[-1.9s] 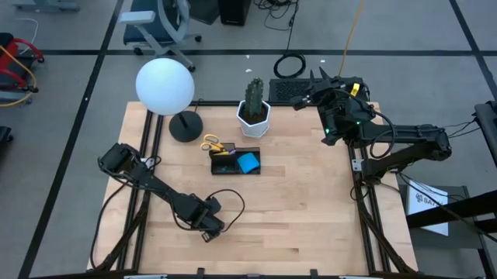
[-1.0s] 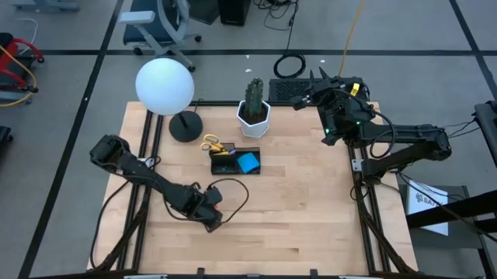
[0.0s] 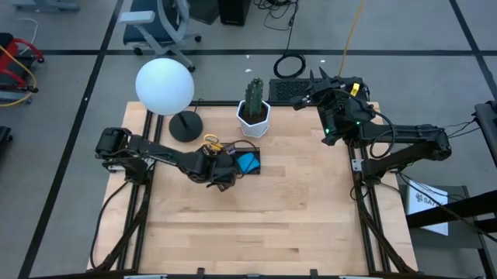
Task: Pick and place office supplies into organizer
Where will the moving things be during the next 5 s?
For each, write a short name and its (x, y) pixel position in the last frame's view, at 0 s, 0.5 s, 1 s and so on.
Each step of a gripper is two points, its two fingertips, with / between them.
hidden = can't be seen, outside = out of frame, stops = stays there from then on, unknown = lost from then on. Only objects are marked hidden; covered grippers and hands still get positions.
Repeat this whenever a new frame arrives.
robot's left gripper: (220, 164)/(221, 166) (219, 159)/(221, 162) (218, 158)/(223, 164) (220, 161)/(225, 167) (228, 161)/(231, 170) (228, 159)/(231, 169) (214, 149)/(217, 159) (211, 149)/(213, 160) (216, 141)/(218, 152) (206, 136)/(207, 146) (189, 137)/(189, 148)
robot's right gripper: (312, 70)/(319, 68) (312, 70)/(319, 68) (312, 70)/(319, 68) (312, 70)/(319, 68) (312, 70)/(319, 68) (313, 73)/(320, 72) (306, 89)/(312, 87) (276, 138)/(279, 132) (277, 123)/(280, 118) (299, 125)/(301, 119) (342, 123)/(343, 117)

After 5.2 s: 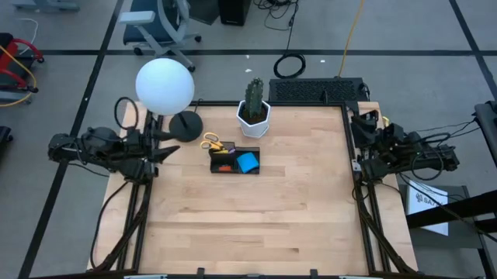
robot's left gripper: (182, 136)/(183, 146) (167, 132)/(167, 142) (162, 134)/(162, 145) (163, 139)/(162, 150) (171, 150)/(170, 161) (173, 155)/(171, 166) (180, 161)/(178, 172) (190, 161)/(189, 171) (193, 164)/(192, 174) stops
robot's right gripper: (351, 122)/(351, 117) (363, 123)/(363, 118) (374, 131)/(374, 126) (372, 132)/(372, 126) (371, 132)/(370, 126) (360, 136)/(359, 130) (339, 140)/(339, 135) (313, 153)/(314, 148) (310, 169)/(310, 163) stops

